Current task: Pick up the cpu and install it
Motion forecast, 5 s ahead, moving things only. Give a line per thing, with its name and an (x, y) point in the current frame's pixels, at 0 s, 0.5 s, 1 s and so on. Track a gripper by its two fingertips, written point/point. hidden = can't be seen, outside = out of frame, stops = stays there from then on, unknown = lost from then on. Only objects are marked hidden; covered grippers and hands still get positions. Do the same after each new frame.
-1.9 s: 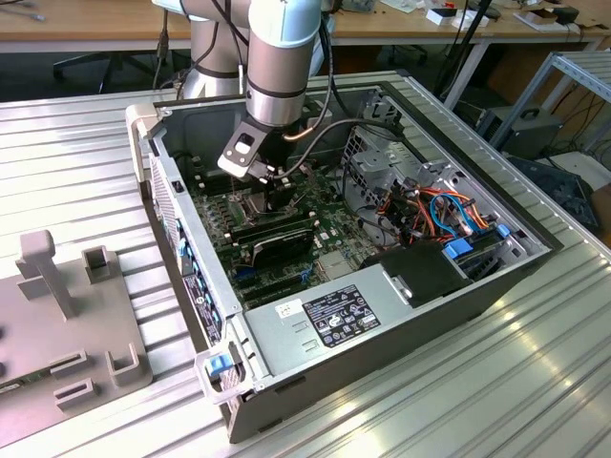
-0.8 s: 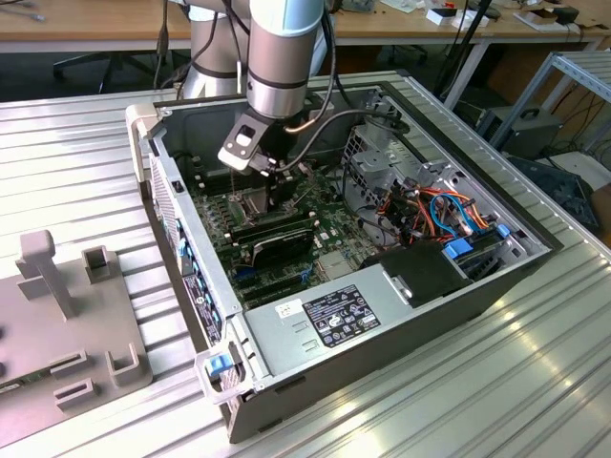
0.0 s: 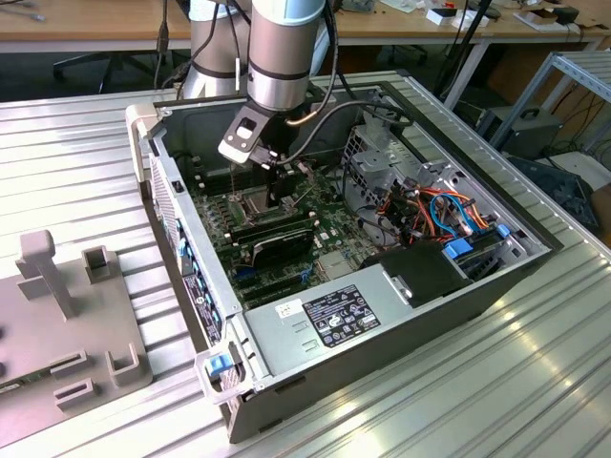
gripper: (273, 203)/(260, 182) (274, 201)/(260, 180) (274, 201)/(260, 180) (273, 201)/(260, 181) (270, 197)/(263, 186) (267, 192)/(266, 191) (266, 192)/(266, 192) (266, 196)/(266, 195) stops

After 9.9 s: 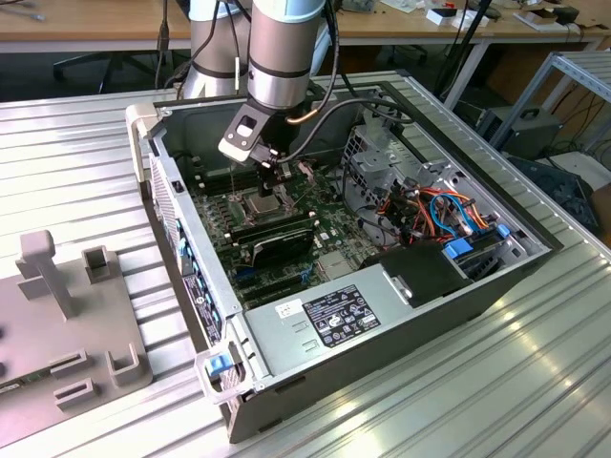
gripper: (266, 192)/(266, 192) (266, 192)/(266, 192) (266, 192)/(266, 192) (267, 188)/(267, 187) (268, 182)/(268, 182) (268, 181)/(268, 181) stops

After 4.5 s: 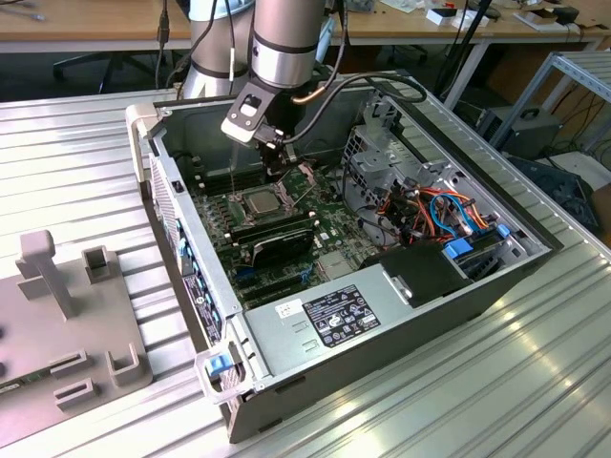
gripper: (270, 180)/(270, 180) (271, 178)/(271, 178) (277, 176)/(277, 176) (278, 173)/(278, 173) (278, 172)/(278, 172) (282, 171)/(282, 171) (291, 169)/(291, 169) (303, 166)/(303, 166) (312, 165)/(312, 165) (320, 163)/(319, 163) (321, 165)/(321, 165)

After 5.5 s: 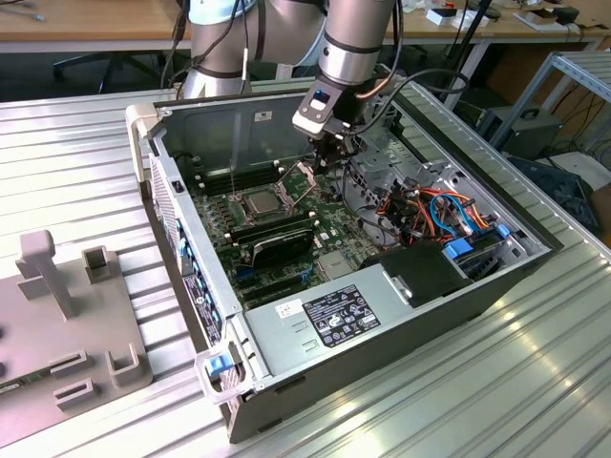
metal CPU socket retention frame: (297, 185) (291, 184) (283, 185) (273, 188) (267, 196) (264, 200) stops
gripper: (321, 169)/(321, 169) (313, 172)/(313, 171) (300, 174)/(300, 174) (287, 177)/(287, 177) (282, 179)/(281, 178) (277, 181)/(277, 181) (268, 187)/(267, 187) (257, 192)/(257, 192) (253, 197)/(252, 196) (250, 199)/(250, 199) (249, 201)/(249, 201)

